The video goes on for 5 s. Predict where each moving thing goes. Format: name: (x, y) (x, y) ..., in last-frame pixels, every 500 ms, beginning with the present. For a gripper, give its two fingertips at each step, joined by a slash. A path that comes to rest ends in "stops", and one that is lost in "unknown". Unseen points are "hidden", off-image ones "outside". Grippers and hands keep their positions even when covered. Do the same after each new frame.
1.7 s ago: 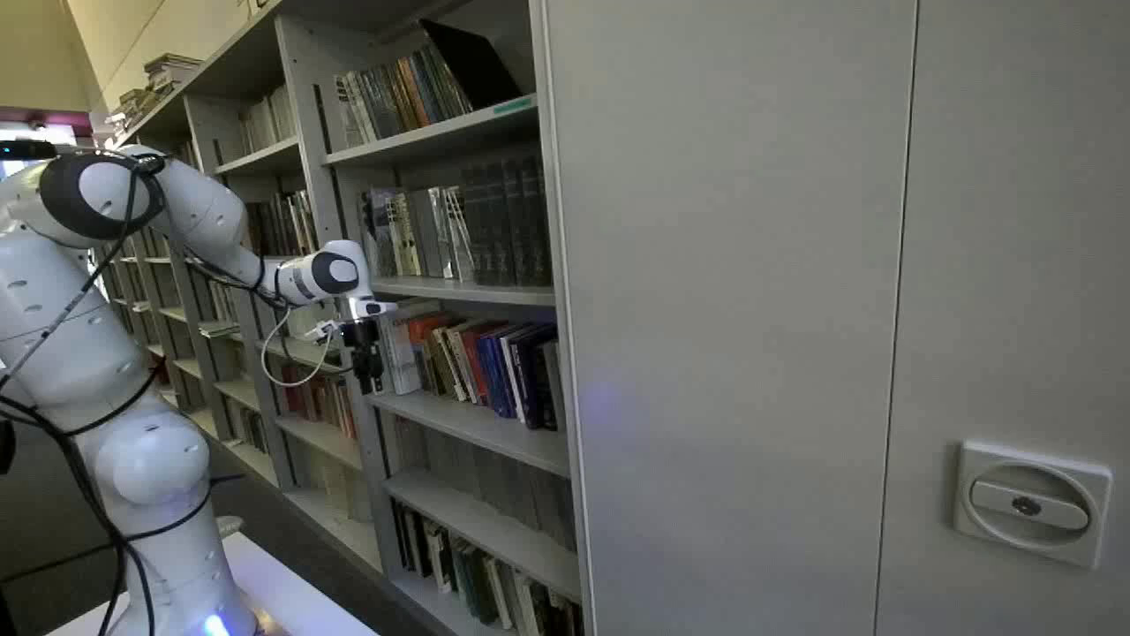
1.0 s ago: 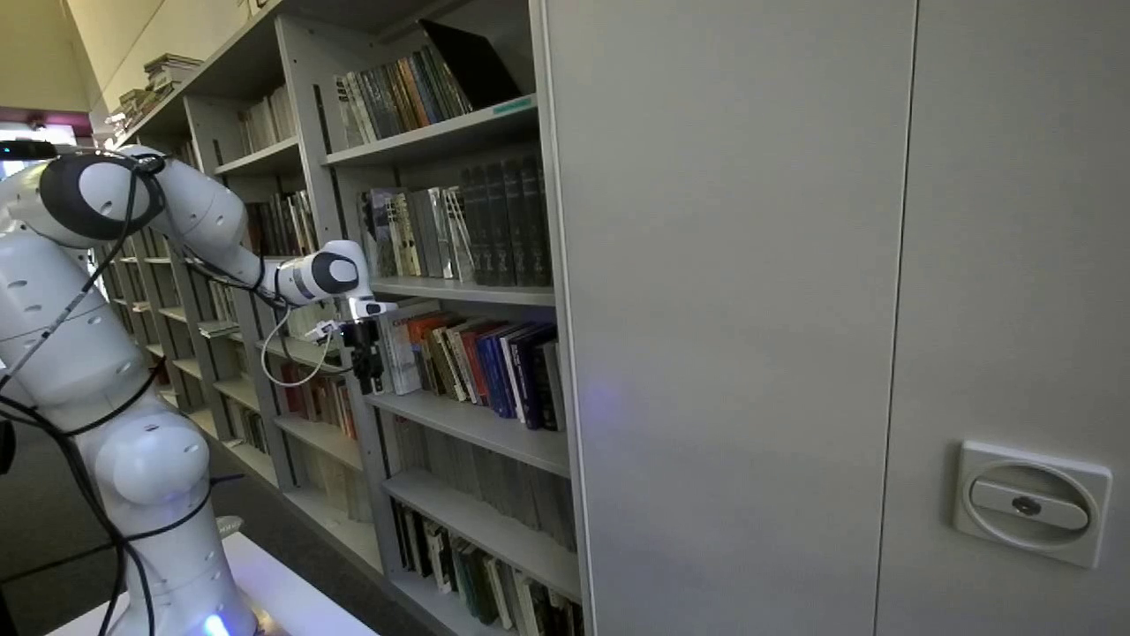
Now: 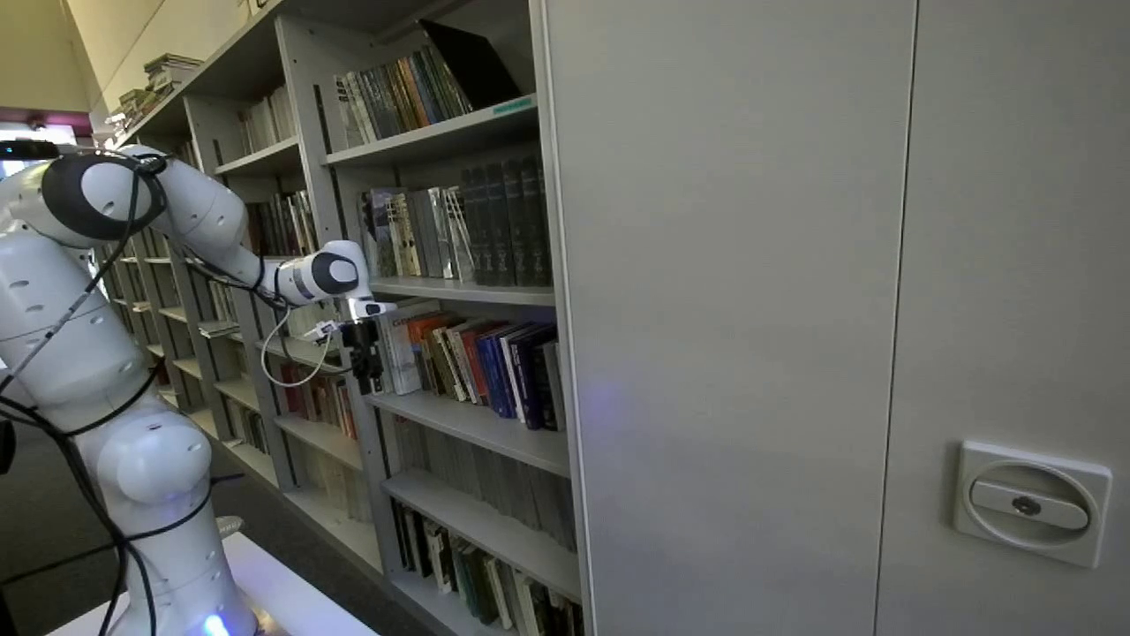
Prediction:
gripper: (379, 393)/(368, 393) (375, 389)/(362, 389) (373, 362)/(359, 363) (376, 324)/(359, 328) (376, 292)/(358, 296) (385, 265)/(369, 268) (389, 249)/(375, 249) (389, 242)/(376, 241) stops

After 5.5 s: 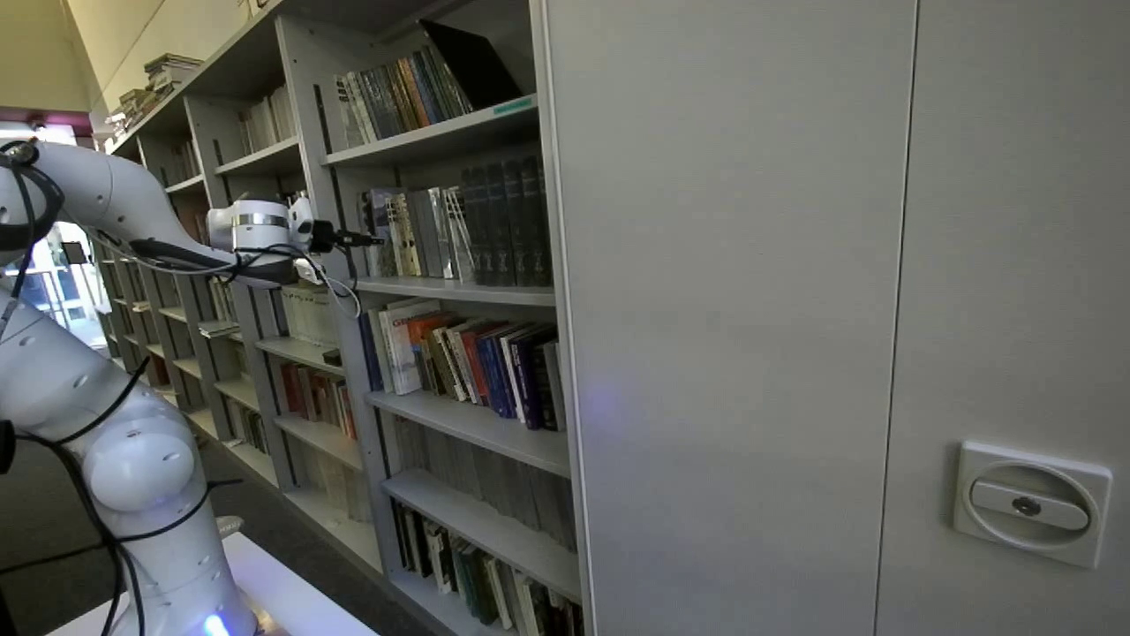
gripper: (384, 241)/(371, 238) (383, 240)/(370, 238) (382, 237)/(369, 235) (383, 235)/(369, 233) (384, 226)/(370, 226) (394, 226)/(379, 225) (404, 228)/(389, 227) (410, 234)/(395, 234) (409, 231)/(395, 232) (408, 225)/(395, 227) (414, 218)/(401, 220)

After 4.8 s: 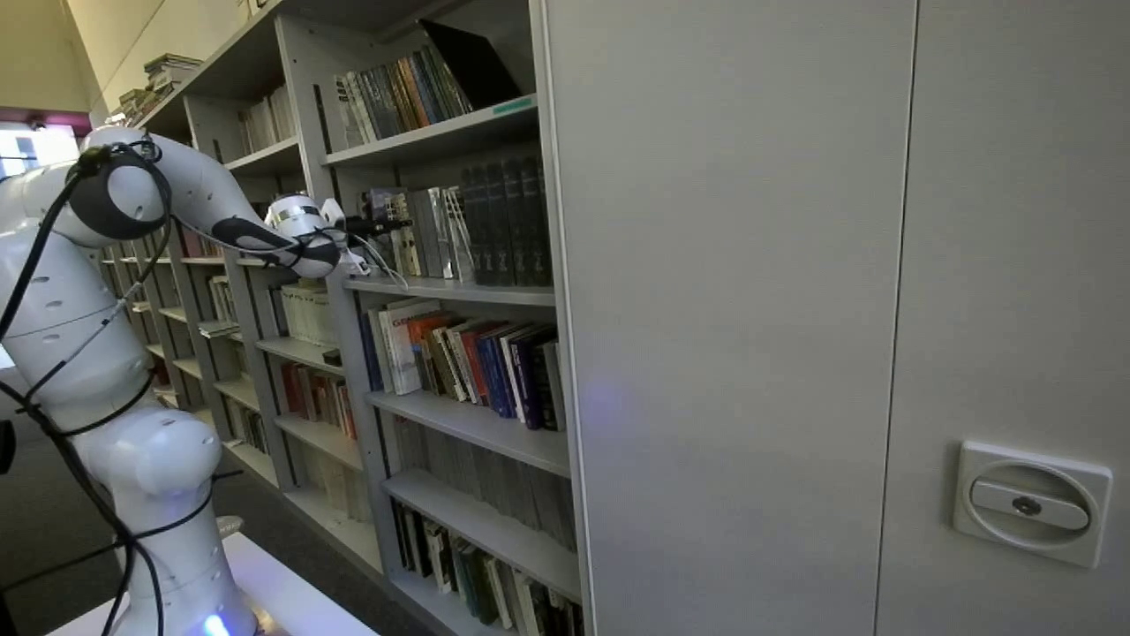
gripper: (411, 221)/(398, 224) (418, 217)/(404, 217) (421, 218)/(407, 219) (421, 218)/(408, 220) (419, 222)/(405, 225) (418, 225)/(404, 227) (418, 223)/(404, 226) (422, 224)/(408, 227) (427, 224)/(413, 226) (437, 214)/(424, 216) (439, 214)/(426, 216)

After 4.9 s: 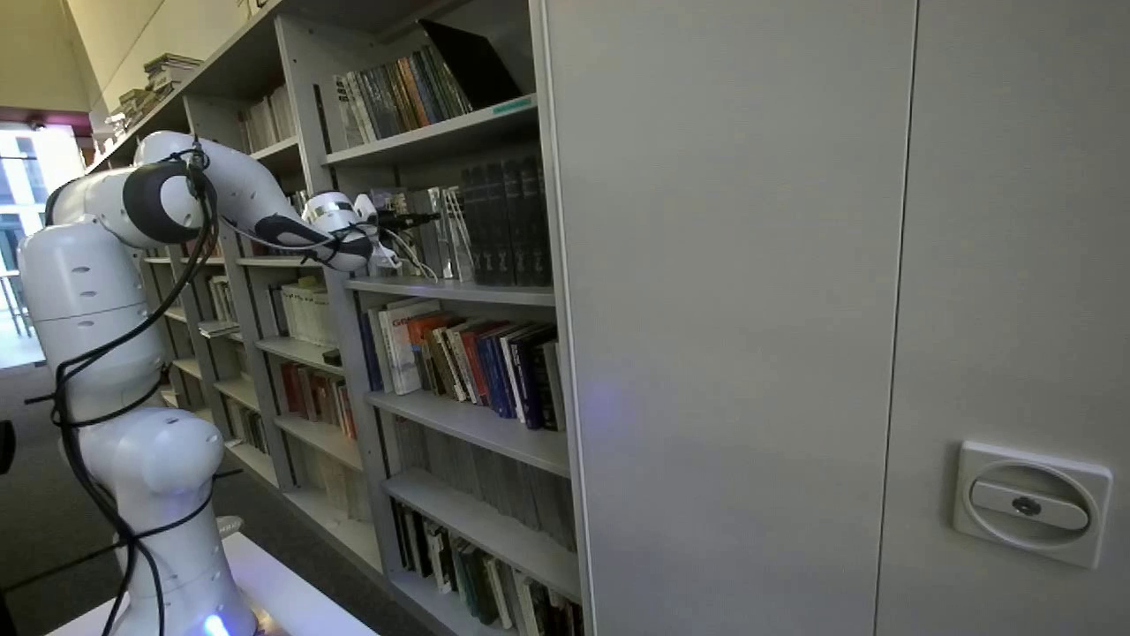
gripper: (439, 214)/(426, 216) (441, 217)/(428, 219) (443, 221)/(430, 223) (448, 221)/(435, 222) (450, 220)/(437, 221) (454, 216)/(442, 217) (458, 215)/(445, 216) (461, 217)/(449, 218) (464, 221)/(452, 221) (465, 218)/(453, 219) (466, 215)/(460, 215)

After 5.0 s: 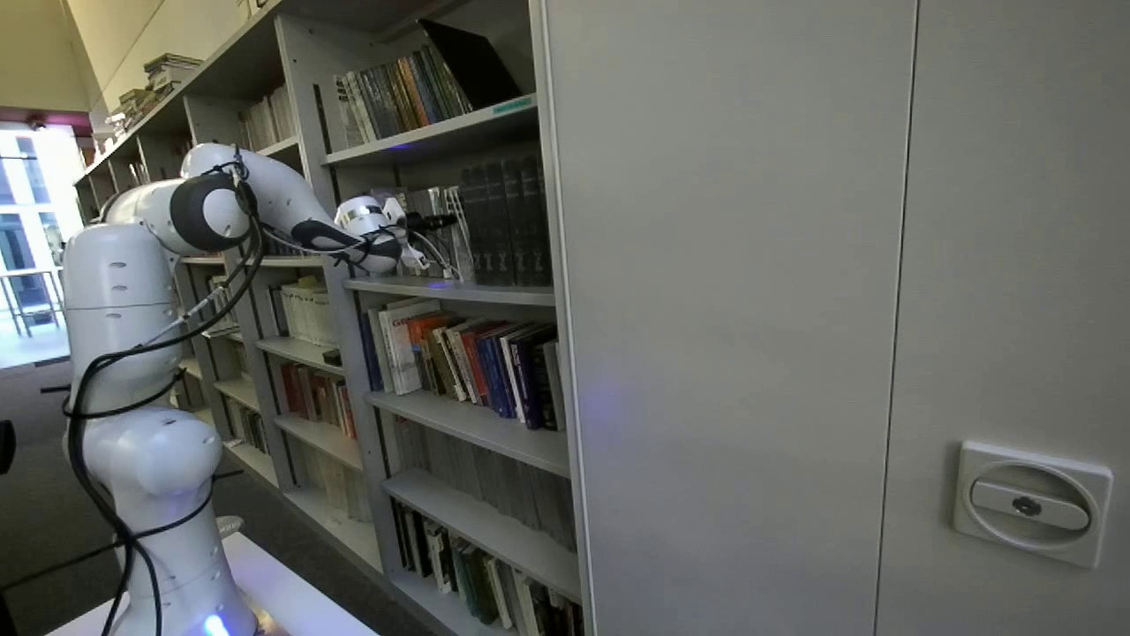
white printed booklet: (473, 233) (473, 233) (473, 233) (473, 233) (472, 232) (469, 231) (461, 233) (449, 235) (437, 236) (429, 238) (422, 237)
gripper: (466, 215)/(460, 215) (465, 214)/(464, 214) (465, 214)/(464, 214) (465, 214)/(463, 214) (464, 212)/(462, 212) (460, 210)/(459, 210) (450, 213)/(449, 213) (436, 216)/(435, 216) (423, 218)/(421, 218) (412, 219)/(411, 219) (406, 217)/(405, 217)

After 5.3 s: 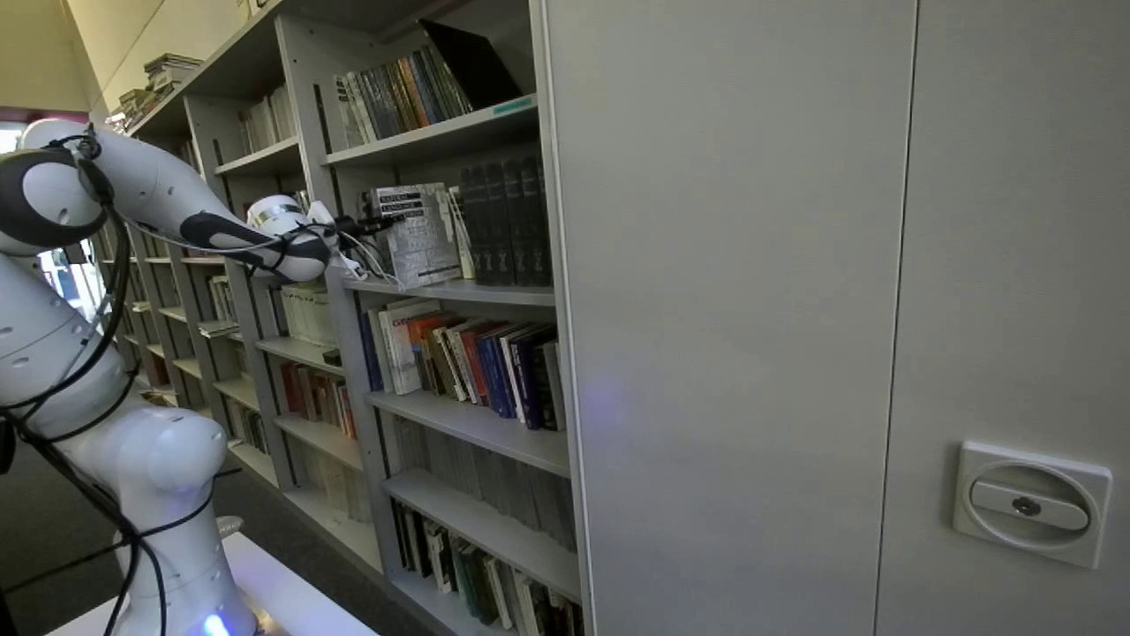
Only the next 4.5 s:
white printed booklet: (418, 235) (410, 232) (400, 234) (390, 235) (380, 235) (371, 235) (365, 236) (359, 237) stops
gripper: (403, 216)/(401, 216) (396, 213)/(394, 213) (384, 215)/(382, 215) (370, 216)/(369, 216) (361, 216)/(359, 216) (355, 216)/(353, 216) (351, 217)/(349, 217) (344, 217)/(342, 217) (333, 218)/(331, 218) (329, 219)/(327, 219)

